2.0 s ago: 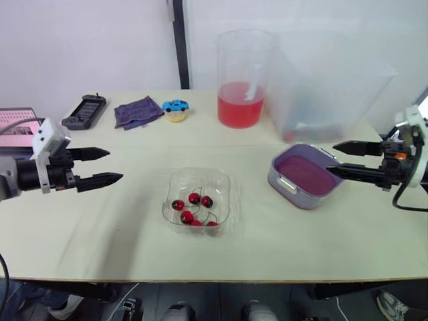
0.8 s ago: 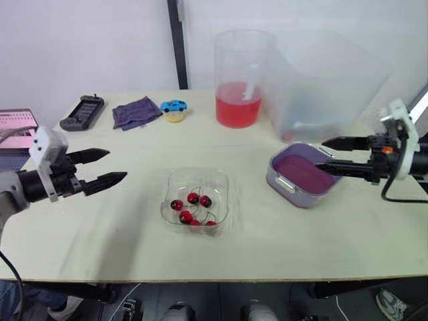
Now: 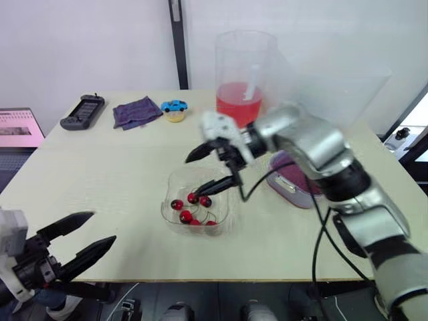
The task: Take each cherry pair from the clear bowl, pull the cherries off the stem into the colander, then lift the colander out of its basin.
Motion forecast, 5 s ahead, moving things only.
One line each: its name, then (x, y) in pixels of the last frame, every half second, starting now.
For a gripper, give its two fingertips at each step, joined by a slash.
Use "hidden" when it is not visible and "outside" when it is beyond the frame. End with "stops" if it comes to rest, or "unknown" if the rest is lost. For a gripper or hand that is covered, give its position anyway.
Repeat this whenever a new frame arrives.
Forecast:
red cherry: (205, 201) (204, 201) (203, 201) (203, 200) (202, 191) (197, 170) (193, 149) (191, 148) (189, 151) (187, 151) (200, 159)
red cherry: (193, 198) (191, 198) (190, 198) (190, 197) (189, 190) (184, 172) (179, 153) (176, 152) (175, 156) (171, 156) (181, 164)
green cherry stem: (198, 191) hidden hidden hidden hidden hidden (179, 134) (177, 138) (172, 144) (169, 144) (181, 152)
left gripper: (94, 213)/(116, 237) (95, 209)/(116, 232) (100, 205)/(120, 230) (103, 200)/(122, 225) (116, 185)/(133, 208) (143, 157)/(158, 176) (170, 129)/(184, 144) (181, 131)/(185, 136) (185, 133)/(188, 136) (183, 135)/(186, 138) (193, 141)/(197, 144)
right gripper: (185, 162)/(193, 195) (190, 191)/(196, 207) (195, 194)/(201, 211) (200, 195)/(201, 206) (200, 186)/(200, 197) (194, 165)/(195, 174) (188, 143)/(189, 152) (184, 142)/(186, 149) (181, 146)/(183, 151) (192, 134)/(203, 167) (202, 148)/(201, 177)

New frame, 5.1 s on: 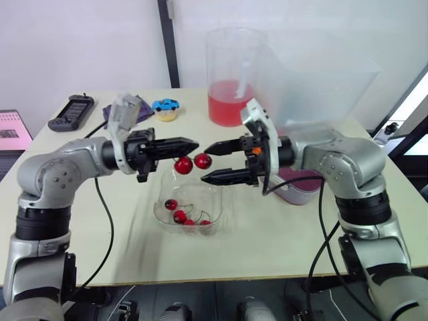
red cherry: (203, 160) (205, 161) (207, 165) (211, 167) (221, 169) (244, 162) (299, 162) (296, 170) stops
red cherry: (183, 165) (186, 165) (189, 169) (189, 171) (197, 173) (195, 165) (193, 158) (194, 153) (195, 151) (196, 148) (199, 147)
green cherry stem: (183, 153) (186, 153) (189, 157) (191, 159) (197, 161) (197, 154) (195, 147) (195, 142) (196, 140) (197, 137) (199, 137)
left gripper: (195, 142)/(199, 145) (199, 141)/(203, 144) (203, 148)/(207, 151) (203, 148)/(207, 152) (208, 151)/(212, 154) (204, 141)/(208, 144) (201, 135)/(205, 138) (200, 129)/(204, 132) (202, 127)/(206, 129) (204, 124)/(208, 127) (206, 124)/(210, 126)
right gripper: (204, 151)/(201, 179) (202, 156)/(196, 178) (198, 160)/(196, 174) (202, 162)/(199, 175) (213, 165)/(211, 177) (237, 160)/(234, 169) (293, 162)/(289, 171) (302, 125)/(293, 148) (261, 131)/(254, 150) (220, 137)/(214, 152) (189, 143)/(185, 154)

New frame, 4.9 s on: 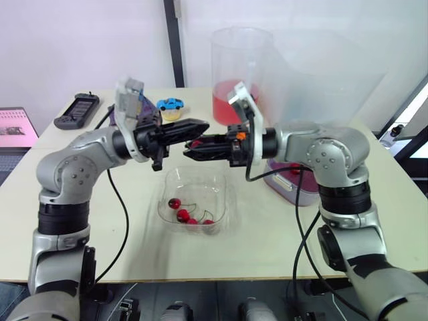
red cherry: (295, 169) (295, 169) hidden (290, 167) (286, 166) (284, 166) (286, 166) (286, 166) hidden (275, 162) (274, 162)
red cherry: (197, 146) (207, 152) (227, 163) (292, 137) hidden (320, 171) (326, 173) (328, 174) hidden (318, 170) (317, 169)
green cherry stem: (197, 136) (204, 140) (202, 137) (194, 142) (170, 160) (119, 193) (106, 219) (106, 220) (100, 223) (98, 224) (96, 225)
left gripper: (205, 122)/(209, 125) (208, 128)/(212, 131) (205, 124)/(209, 127) (197, 130)/(201, 132) (173, 149)/(177, 151) (121, 184)/(124, 185) (100, 205)/(113, 205) (70, 171)/(93, 181) (113, 194)/(122, 227) (116, 187)/(127, 219) (116, 178)/(129, 207)
right gripper: (187, 141)/(183, 153) (197, 150)/(194, 159) (217, 162)/(215, 168) (293, 143)/(286, 154) (283, 148)/(277, 171) (226, 136)/(236, 167) (218, 135)/(223, 165) (222, 148)/(227, 178) (191, 175)/(193, 202) (178, 195)/(180, 216) (175, 207)/(177, 223)

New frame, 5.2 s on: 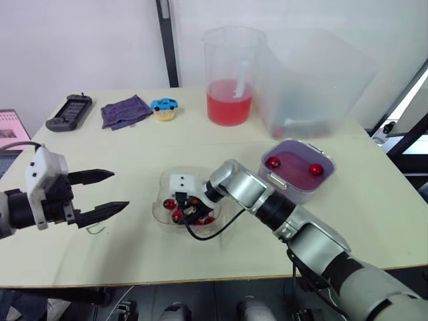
red cherry: (178, 217) (184, 209) (190, 202) (193, 209) (196, 209) (195, 209) (195, 208) (188, 190) (181, 168) (174, 150) (174, 149)
red cherry: (169, 204) (173, 202) (177, 200) (177, 205) (180, 204) (182, 203) (181, 202) (176, 189) (169, 173) (164, 160) (163, 158)
green cherry stem: (185, 207) (186, 198) (188, 188) (190, 194) (195, 198) hidden hidden hidden hidden (168, 140) (167, 140)
left gripper: (115, 174)/(130, 202) (123, 166)/(137, 192) (130, 159)/(144, 182) (134, 161)/(148, 184) (134, 165)/(147, 190) (138, 165)/(148, 192) (137, 175)/(145, 203) (139, 161)/(148, 185) (143, 141)/(153, 159) (148, 125)/(158, 138) (156, 126)/(165, 135)
right gripper: (176, 209)/(179, 223) (181, 204)/(187, 214) (186, 198)/(195, 205) (182, 199)/(201, 211) (181, 167)/(187, 196) (182, 184)/(179, 207) (188, 200)/(183, 213) (183, 185)/(180, 195) (175, 163)/(175, 172) (168, 145)/(171, 153) (168, 144)/(170, 151)

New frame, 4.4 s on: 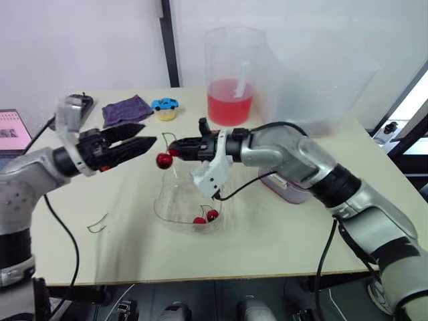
red cherry: (175, 150) (174, 149) (174, 147) (173, 146) (179, 147) (185, 147) (190, 148) (193, 150) (199, 163) (232, 170) (300, 152)
red cherry: (164, 160) (163, 159) (162, 156) (161, 154) (165, 156) (169, 157) (173, 158) (174, 158) (175, 160) (174, 159) (172, 158)
green cherry stem: (168, 140) (167, 140) (167, 139) (166, 138) (171, 139) (177, 140) (182, 140) (184, 140) (185, 142) (184, 141) (181, 140)
left gripper: (146, 125)/(157, 138) (154, 126)/(163, 136) (163, 127)/(170, 133) (172, 128)/(176, 130) (177, 130)/(181, 132) (182, 131)/(186, 133) (187, 132)/(191, 134) (189, 133)/(193, 136) (189, 135)/(193, 138) (186, 133)/(190, 136) (185, 132)/(188, 134)
right gripper: (169, 146)/(171, 153) (168, 144)/(171, 151) (168, 142)/(170, 150) (168, 140)/(169, 148) (173, 141)/(171, 151) (178, 142)/(173, 154) (183, 143)/(175, 156) (184, 148)/(179, 157) (191, 161)/(187, 169) (225, 169)/(220, 176) (294, 150)/(290, 157)

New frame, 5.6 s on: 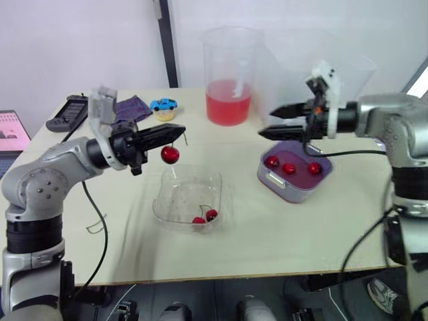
red cherry: (170, 154) (177, 154) (177, 151) (180, 153) (207, 160) (264, 169) (303, 175) (304, 176) (309, 178) (305, 175) (299, 173)
green cherry stem: (179, 136) (187, 135) (188, 134) (189, 135) (187, 135) (179, 143) (158, 160) (124, 189) (100, 213) (91, 218) (87, 221)
left gripper: (182, 126)/(186, 128) (189, 124)/(193, 127) (190, 123)/(194, 125) (191, 124)/(195, 126) (190, 123)/(194, 125) (182, 130)/(185, 132) (160, 148)/(163, 150) (125, 177)/(128, 179) (87, 186)/(98, 187) (88, 171)/(106, 184) (146, 187)/(152, 221)
right gripper: (269, 114)/(258, 133) (188, 137)/(181, 152) (170, 146)/(163, 155) (169, 151)/(163, 158) (198, 159)/(193, 165) (260, 159)/(254, 172) (283, 142)/(278, 165) (236, 127)/(240, 158) (217, 140)/(226, 174) (213, 148)/(218, 180) (195, 159)/(198, 188)

